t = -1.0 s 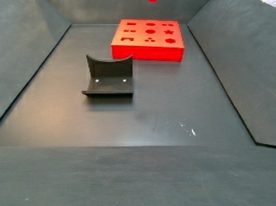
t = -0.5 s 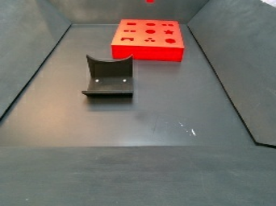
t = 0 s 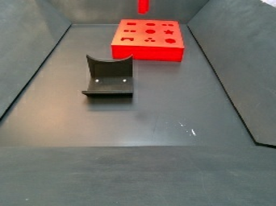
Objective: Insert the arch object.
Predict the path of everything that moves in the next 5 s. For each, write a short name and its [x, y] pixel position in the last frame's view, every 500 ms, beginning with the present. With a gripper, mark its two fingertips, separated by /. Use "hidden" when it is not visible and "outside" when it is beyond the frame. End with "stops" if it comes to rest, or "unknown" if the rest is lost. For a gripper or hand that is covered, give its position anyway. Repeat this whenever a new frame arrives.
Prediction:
red arch peg: [144, 6] [145, 12] [147, 15] [143, 14] [137, 15] [128, 16] [127, 18] [126, 20] [126, 21] stops
robot gripper: outside outside outside outside outside outside outside outside [124, 2]/[125, 1] [125, 6]/[125, 4] [125, 11]/[126, 8]

